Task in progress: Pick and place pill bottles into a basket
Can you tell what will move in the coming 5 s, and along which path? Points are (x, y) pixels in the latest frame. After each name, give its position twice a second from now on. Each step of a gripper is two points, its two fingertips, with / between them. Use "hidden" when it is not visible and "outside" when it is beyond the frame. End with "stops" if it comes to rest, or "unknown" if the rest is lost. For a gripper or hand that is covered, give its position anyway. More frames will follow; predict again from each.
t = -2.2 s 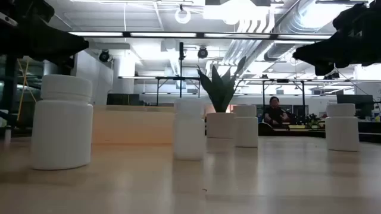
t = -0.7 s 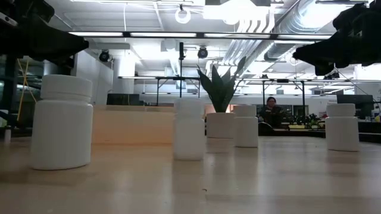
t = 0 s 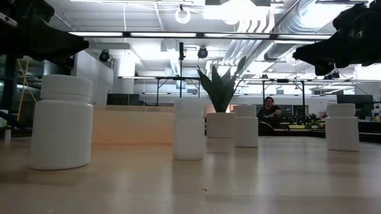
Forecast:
robot's right gripper: (297, 52)/(294, 55) (297, 52)/(294, 55) (297, 52)/(294, 55) (297, 52)/(294, 55) (298, 47)/(295, 52) (296, 27)/(293, 32) (285, 20)/(277, 32) (282, 34)/(277, 48) (314, 55)/(309, 65) (339, 79)/(332, 85) (333, 95)/(321, 94)

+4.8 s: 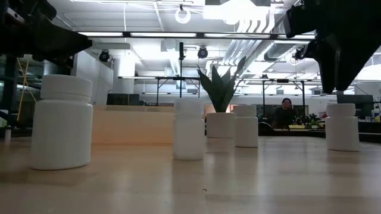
white pill bottle: (342, 127) (342, 127) (342, 127) (342, 127) (330, 113) (302, 76) (238, 51) (191, 61) (183, 88) (189, 109) hidden
robot's right gripper: (338, 92)/(326, 94) (334, 95)/(321, 94) (345, 117)/(332, 113) (345, 122)/(332, 118) (345, 119)/(336, 117) (314, 74)/(305, 77) (241, 40)/(235, 44) (195, 56)/(193, 57) (186, 82)/(184, 83) (193, 103)/(189, 104) (190, 103)/(187, 105)

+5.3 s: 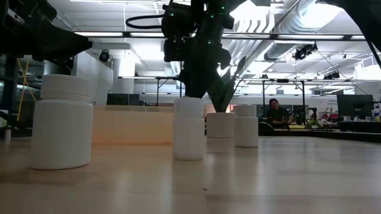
white pill bottle: (245, 126) (245, 126) (245, 126) (245, 126) (246, 126) (248, 126) (243, 120) (233, 110) (223, 99) (197, 90) (176, 91)
robot's right gripper: (191, 107)/(187, 109) (192, 112)/(187, 114) (202, 88)/(200, 93) (229, 83)/(225, 87) (241, 105)/(235, 108) (242, 106)/(236, 110) (246, 109)/(240, 111) (250, 122)/(243, 122) (241, 115)/(236, 116) (182, 56)/(179, 59) (179, 89)/(178, 91)

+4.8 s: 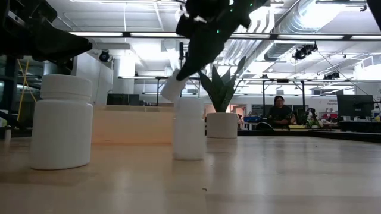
white pill bottle: (174, 86) (179, 99) hidden hidden hidden hidden hidden hidden hidden hidden hidden
robot's right gripper: (177, 78)/(176, 80) (182, 92)/(180, 93) (189, 105)/(186, 106) (192, 111)/(189, 111) (193, 112)/(190, 111) (190, 111)/(188, 110) (190, 111)/(188, 110) (179, 80)/(180, 83) (165, 47)/(163, 53) (182, 13)/(175, 33) (193, 67)/(179, 81)

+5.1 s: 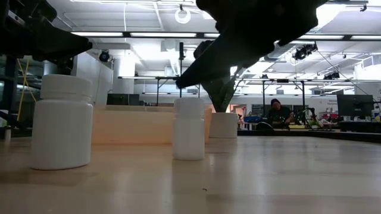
slim white pill bottle: (189, 129) (189, 129) (185, 119) (166, 72) (163, 80) (162, 100) (162, 112) (161, 115) (160, 122) stops
robot's right gripper: (192, 72)/(177, 84) (189, 112)/(174, 114) (187, 112)/(175, 113) (165, 56)/(159, 59) (160, 69)/(160, 69) (154, 88)/(154, 89) (160, 100)/(160, 101) (158, 111)/(157, 111) (157, 110)/(157, 111) (127, 40)/(124, 48) (104, 21)/(98, 35)

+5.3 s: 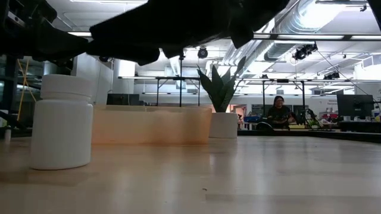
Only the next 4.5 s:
white pill bottle: (62, 122) (57, 122) (57, 122) (57, 122) (59, 122) (51, 98) (76, 103) (101, 109) (126, 114) (126, 122)
robot's right gripper: (92, 31)/(85, 45) (72, 91)/(71, 95) (55, 78)/(67, 86) (45, 103)/(61, 106) (47, 99)/(61, 103) (48, 72)/(57, 78) (103, 50)/(108, 54) (119, 89)/(122, 91) (120, 98)/(124, 100) (124, 64)/(128, 70)

